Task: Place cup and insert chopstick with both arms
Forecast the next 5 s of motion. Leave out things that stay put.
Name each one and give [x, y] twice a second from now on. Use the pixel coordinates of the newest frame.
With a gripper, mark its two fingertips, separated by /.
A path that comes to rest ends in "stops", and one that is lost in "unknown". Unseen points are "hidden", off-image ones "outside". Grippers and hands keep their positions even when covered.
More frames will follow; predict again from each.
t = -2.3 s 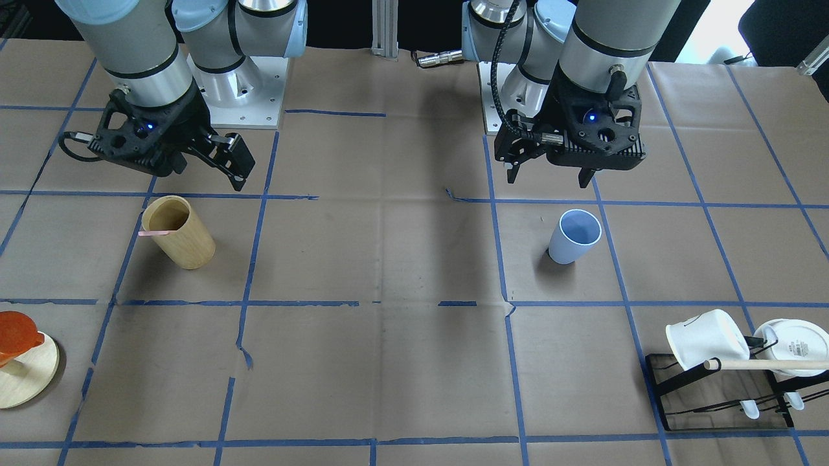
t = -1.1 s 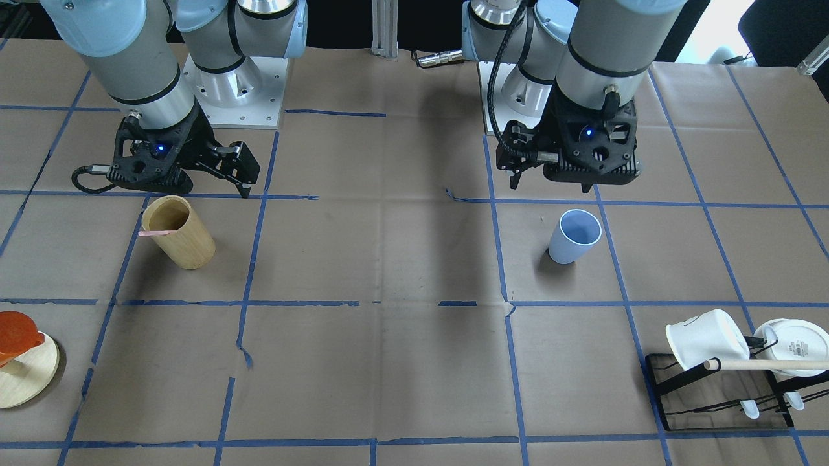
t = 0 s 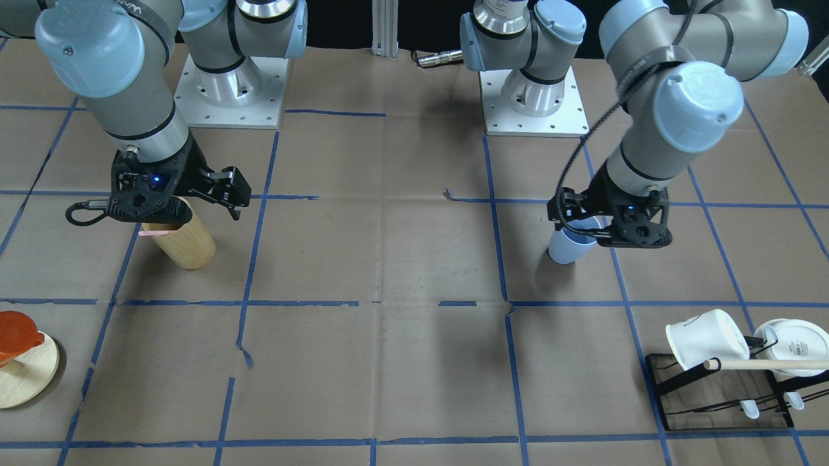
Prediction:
light blue cup: [574, 237] [574, 237] [573, 237] [572, 238] [552, 247] [518, 263] [452, 272] [382, 280] stops
robot's left gripper: [609, 227]/[557, 225] [636, 232]/[589, 230] [624, 232]/[580, 231] [604, 235]/[582, 234] [597, 241]/[594, 241] [551, 256]/[549, 256] [446, 264]/[444, 265] [397, 271]/[395, 272] [397, 272]/[394, 273] [433, 273]/[393, 279] [513, 238]/[457, 238]
robot's right gripper: [236, 215]/[178, 212] [204, 204]/[144, 205] [183, 207]/[124, 208] [183, 214]/[126, 217] [184, 224]/[127, 229] [183, 229]/[131, 234] [177, 231]/[142, 234] [169, 230]/[152, 231] [164, 228]/[157, 229] [152, 225]/[146, 225] [119, 213]/[113, 213]

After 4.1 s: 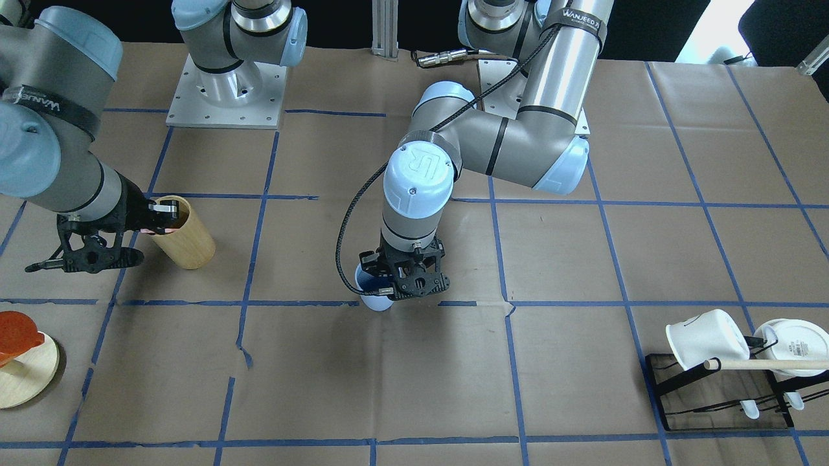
pink chopstick: [167, 233] [163, 228] [158, 223] [222, 232] [299, 246] [344, 255] [365, 259] [369, 260] [366, 286] stops
robot's left gripper: [404, 273]/[394, 275] [451, 270]/[403, 276] [537, 217]/[478, 215] [579, 161]/[515, 157] [588, 144]/[524, 140] stops
robot's right gripper: [162, 228]/[157, 228] [142, 221]/[136, 221] [125, 212]/[119, 212] [201, 215]/[195, 215] [302, 241]/[296, 241] [345, 253]/[339, 253] [365, 249]/[359, 249] [365, 253]/[360, 252] [365, 257]/[350, 255] [361, 268]/[312, 259] [328, 237]/[272, 233]

